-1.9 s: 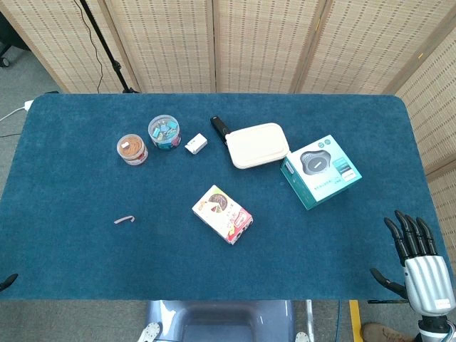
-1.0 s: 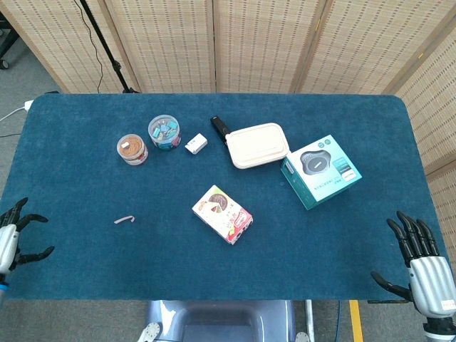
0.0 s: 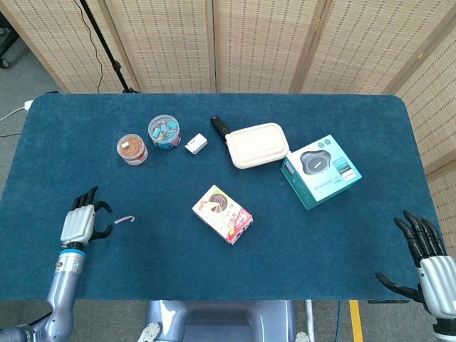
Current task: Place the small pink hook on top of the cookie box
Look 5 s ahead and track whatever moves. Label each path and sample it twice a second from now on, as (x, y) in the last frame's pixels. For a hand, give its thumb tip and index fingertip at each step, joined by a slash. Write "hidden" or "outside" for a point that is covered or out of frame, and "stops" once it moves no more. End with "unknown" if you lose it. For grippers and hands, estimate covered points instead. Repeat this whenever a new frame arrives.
small pink hook: (125, 219) (125, 219) (125, 219) (125, 219) (125, 222) (143, 207) (165, 198) (193, 201) (212, 205) stops
left robot hand: (111, 226)/(111, 212) (115, 226)/(115, 214) (118, 223)/(118, 217) (119, 222)/(120, 217) (119, 222)/(120, 218) (137, 204)/(139, 201) (160, 193)/(163, 190) (188, 195)/(193, 192) (207, 200)/(212, 196) (213, 203)/(227, 185) (188, 200)/(207, 161)
right robot hand: (377, 274)/(395, 219) (378, 272)/(397, 218) (377, 274)/(395, 218) (375, 274)/(393, 219) (376, 274)/(393, 219) (378, 274)/(395, 218) (379, 274)/(397, 218) (382, 273)/(402, 216) (386, 271)/(409, 215) (387, 270)/(409, 213) (382, 271)/(402, 214)

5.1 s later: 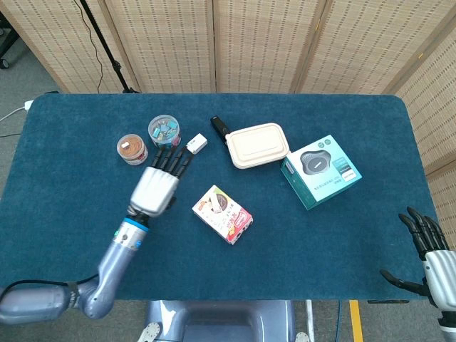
left robot hand: (175, 197)/(192, 155) (95, 217)/(93, 165) (46, 249)/(28, 193) (35, 247)/(12, 190) (32, 248)/(8, 191) stops
right robot hand: (380, 271)/(399, 214) (361, 269)/(366, 216) (317, 257)/(301, 216) (259, 241)/(237, 217) (222, 224)/(209, 210) (218, 214)/(207, 200) (219, 216)/(210, 204) (222, 219)/(214, 207) (227, 221)/(219, 208) stops

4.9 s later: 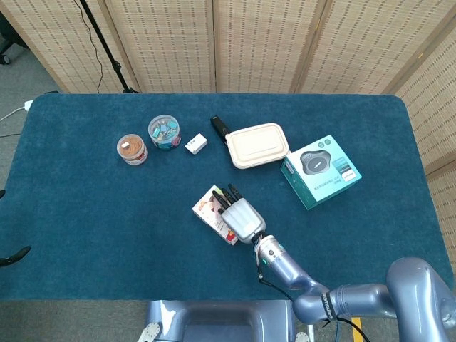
right robot hand: (228, 223)/(219, 211) (227, 223)/(217, 210) (220, 222)/(209, 209) (214, 233)/(204, 222) (213, 236)/(204, 225) (217, 229)/(207, 217) (219, 225)/(209, 212) stops

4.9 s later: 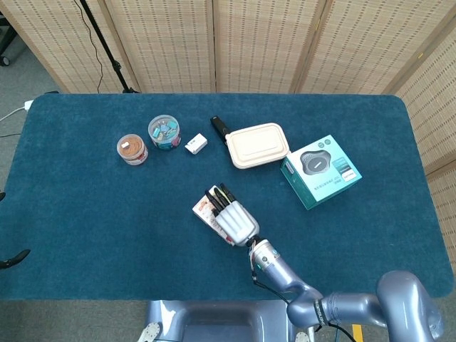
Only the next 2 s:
left robot hand: (30, 250)/(6, 193) (28, 250)/(2, 193) (28, 250)/(2, 193) (27, 258)/(1, 203) (26, 266)/(0, 212)
right robot hand: (222, 224)/(213, 210) (217, 227)/(208, 214) (235, 223)/(227, 208) (277, 228)/(270, 198) (319, 234)/(312, 189)

